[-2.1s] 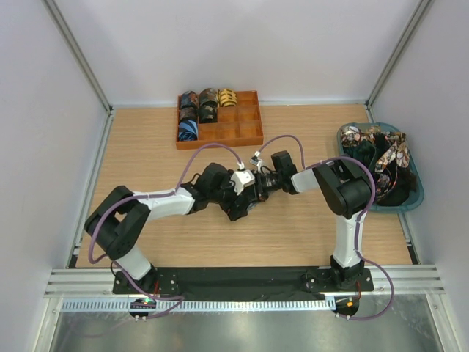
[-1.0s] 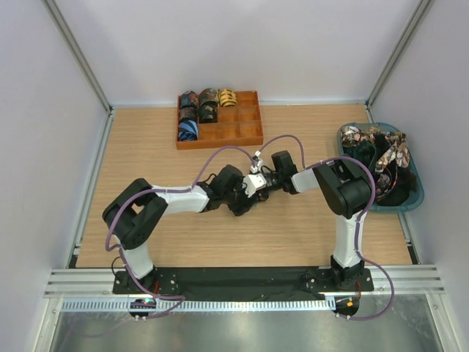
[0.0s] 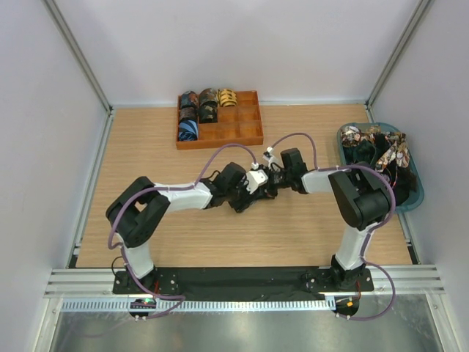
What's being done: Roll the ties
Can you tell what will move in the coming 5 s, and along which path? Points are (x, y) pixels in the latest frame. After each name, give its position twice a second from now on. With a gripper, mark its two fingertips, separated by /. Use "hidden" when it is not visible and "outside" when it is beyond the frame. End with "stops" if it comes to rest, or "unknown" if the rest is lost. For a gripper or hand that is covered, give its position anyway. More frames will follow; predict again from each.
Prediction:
grey patterned tie: (256, 196) (257, 187) (254, 186) stops
robot's left gripper: (242, 197)/(248, 206) (241, 194)/(247, 202) (242, 192)/(249, 199) (240, 195)/(247, 202) (239, 197)/(246, 203) (238, 198)/(246, 205) (239, 198)/(246, 205) (238, 198)/(246, 204) (238, 197)/(247, 205) (231, 179)/(249, 191) (203, 152)/(227, 155)
robot's right gripper: (244, 195)/(250, 198) (268, 184)/(277, 185) (253, 213)/(263, 205) (224, 219)/(233, 205) (224, 213)/(228, 198) (230, 209)/(233, 194) (233, 205)/(236, 192) (239, 203)/(240, 192) (241, 201)/(242, 193) (242, 202)/(245, 194) (237, 206)/(242, 197)

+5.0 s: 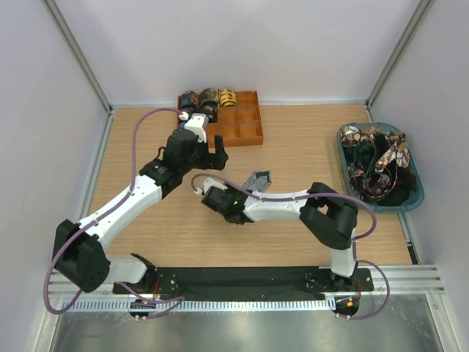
grey patterned tie: (255, 184) (232, 196) (228, 198) (230, 198) hidden hidden hidden (232, 202) stops
robot's left gripper: (203, 152)/(227, 155) (174, 165)/(198, 157) (191, 176)/(214, 175) (213, 186)/(232, 201) (220, 190)/(236, 206) (221, 193)/(236, 208) (227, 196)/(236, 205) (225, 192)/(241, 206) (225, 193)/(240, 206) (231, 198)/(241, 207) (227, 194)/(244, 208)
robot's right gripper: (237, 206)/(242, 197) (224, 203)/(230, 196) (224, 200)/(229, 198) (223, 202)/(228, 202) (223, 201)/(228, 202) (224, 201)/(228, 202) (226, 200)/(231, 201) (227, 200)/(232, 201) (228, 202)/(232, 204) stops

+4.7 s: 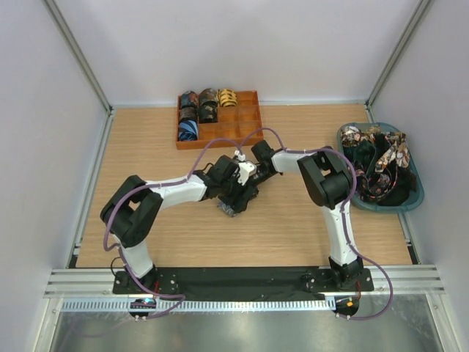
robot's left gripper: (230, 196)/(245, 208) (215, 198)/(234, 211) (195, 191)/(218, 197) (211, 191)/(232, 203) (220, 194)/(240, 208) (220, 199)/(239, 213) (226, 199)/(240, 210) (229, 201)/(239, 209) (232, 200)/(241, 207) stops
robot's right gripper: (230, 204)/(234, 206) (230, 205)/(233, 206) (230, 205)/(233, 206) (230, 204)/(233, 206) (230, 204)/(233, 206) (230, 204)/(233, 206) (230, 204)/(233, 206) (231, 203)/(234, 205) (231, 199)/(236, 203) (233, 195)/(239, 200) (242, 182)/(248, 188)

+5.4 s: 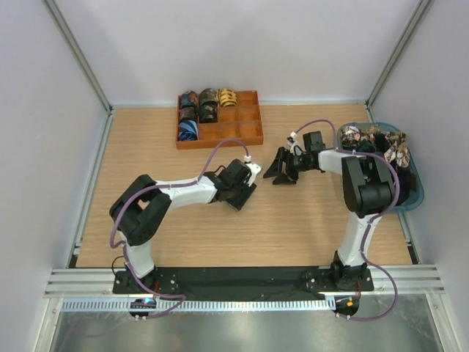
grey patterned tie: hidden (235, 199) (235, 199) (236, 202) (237, 206) (237, 208) stops
robot's left gripper: (235, 198)/(243, 204) (235, 198)/(244, 204) (235, 200)/(244, 205) (233, 205)/(242, 210) (230, 211)/(239, 216) (229, 214)/(238, 218) (228, 216)/(237, 220) (227, 216)/(236, 220) (227, 216)/(236, 220) stops
robot's right gripper: (263, 177)/(272, 183) (268, 190)/(281, 188) (242, 221)/(253, 208) (223, 224)/(229, 209) (225, 223)/(228, 206) (227, 219)/(227, 204) (228, 216)/(227, 204) (228, 216)/(228, 205) (229, 216)/(229, 205) (230, 216)/(230, 206) (234, 211)/(233, 205)

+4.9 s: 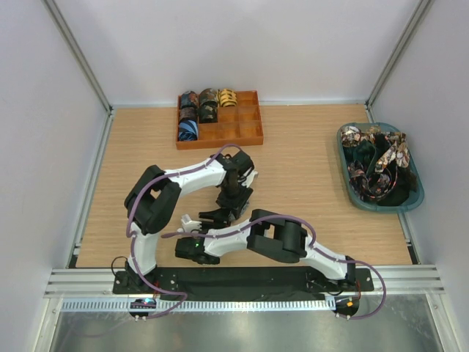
grey patterned tie: (238, 210) (240, 209) (240, 208) (241, 207) (243, 204) (246, 199) (248, 195) (248, 197) (253, 194) (268, 164) (275, 142)
robot's left gripper: (228, 214)/(237, 219) (230, 211)/(239, 216) (229, 211)/(238, 216) (230, 210)/(238, 215) (229, 209)/(238, 214) (219, 201)/(239, 214) (234, 174)/(255, 186) (192, 144)/(218, 146) (176, 154)/(201, 147) (183, 160)/(205, 150) (212, 137)/(228, 134)
robot's right gripper: (232, 213)/(232, 204) (234, 210)/(234, 203) (234, 211)/(235, 200) (236, 208)/(236, 200) (236, 209)/(236, 200) (241, 205)/(241, 196) (243, 206)/(243, 197) (243, 206)/(247, 196) (244, 193)/(254, 188) (263, 157)/(273, 157) (267, 134)/(277, 136)

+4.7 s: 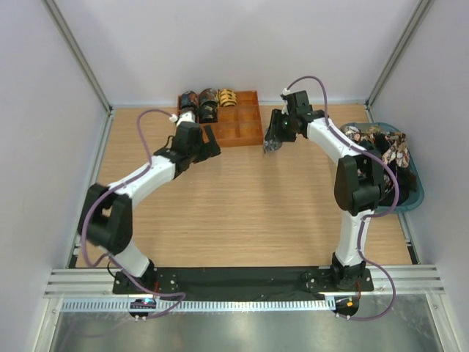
grey patterned tie: (272, 144) (277, 140) (281, 136) (284, 131) (283, 133) (277, 138) (275, 141) (270, 141) stops
orange compartment tray: (220, 120) (220, 120) (219, 120) (219, 129) (225, 147) (234, 160) stops
robot's left gripper: (197, 155)/(219, 147) (216, 127)/(231, 125) (219, 134)/(225, 133) (218, 146)/(219, 146) (225, 167)/(226, 167) (234, 178)/(238, 178) (233, 173)/(250, 172) (228, 167)/(247, 166) (223, 164)/(242, 163) (220, 162)/(239, 162) (218, 164)/(238, 164)
robot's right gripper: (266, 139)/(276, 140) (271, 133)/(281, 134) (276, 130)/(286, 131) (277, 122)/(288, 123) (279, 127)/(290, 128) (271, 131)/(282, 132) (269, 137)/(280, 137) (264, 143)/(274, 143) (264, 143)/(274, 143) (261, 142)/(276, 143) (260, 142)/(277, 142)

